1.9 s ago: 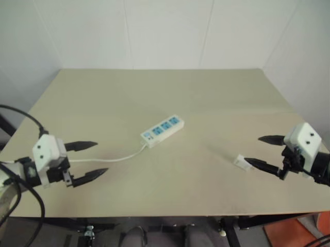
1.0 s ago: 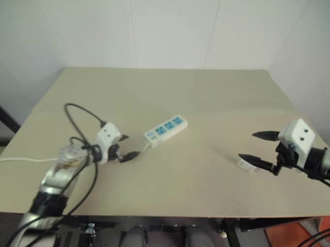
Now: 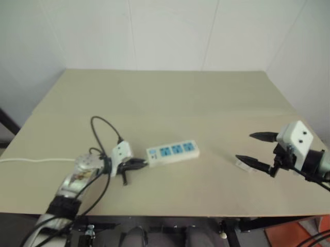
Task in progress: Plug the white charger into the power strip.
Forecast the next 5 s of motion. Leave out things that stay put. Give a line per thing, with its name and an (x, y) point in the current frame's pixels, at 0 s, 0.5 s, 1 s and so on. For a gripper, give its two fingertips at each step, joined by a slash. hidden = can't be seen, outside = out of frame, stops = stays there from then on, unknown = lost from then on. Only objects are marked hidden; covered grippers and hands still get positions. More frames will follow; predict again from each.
white power strip with blue sockets: (173, 153) (169, 169) (169, 169) (169, 169) (168, 169) (168, 169) (169, 168) (170, 166) (173, 168) (180, 177) (180, 177)
left gripper: (146, 161)/(148, 164) (139, 167)/(141, 184) (150, 152)/(154, 173) (156, 156)/(158, 178) (156, 157)/(157, 179) (154, 158)/(156, 179) (154, 157)/(157, 179) (155, 157)/(159, 178) (156, 160)/(161, 179) (164, 165)/(166, 187) (164, 165)/(166, 187)
right gripper: (249, 135)/(235, 156) (247, 135)/(234, 155) (246, 133)/(233, 154) (242, 132)/(229, 153) (239, 131)/(226, 153) (236, 130)/(224, 152) (234, 130)/(222, 152) (232, 131)/(220, 153) (232, 130)/(221, 152) (239, 127)/(229, 148) (248, 130)/(235, 145)

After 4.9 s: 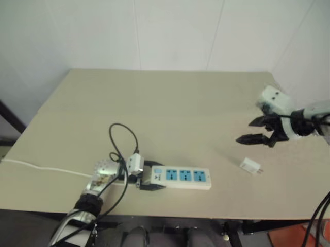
white charger: (251, 166) (251, 166) (251, 166) (250, 167) (227, 131) (190, 140) (174, 160) (164, 164) (167, 165) (169, 166) (171, 167)
right gripper: (248, 125)/(235, 140) (247, 147)/(237, 163) (247, 157)/(238, 173) (244, 159)/(237, 171) (220, 125)/(214, 131) (186, 132)/(181, 138) (169, 152)/(166, 161) (159, 156)/(157, 165) (161, 157)/(159, 165) (163, 158)/(161, 167) (165, 159)/(163, 168)

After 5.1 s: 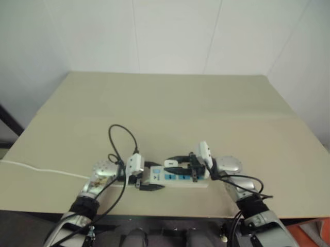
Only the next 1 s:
left gripper: (163, 165)/(166, 187) (160, 166)/(163, 187) (155, 160)/(156, 183)
right gripper: (166, 160)/(163, 169) (171, 155)/(168, 177) (169, 155)/(165, 177)

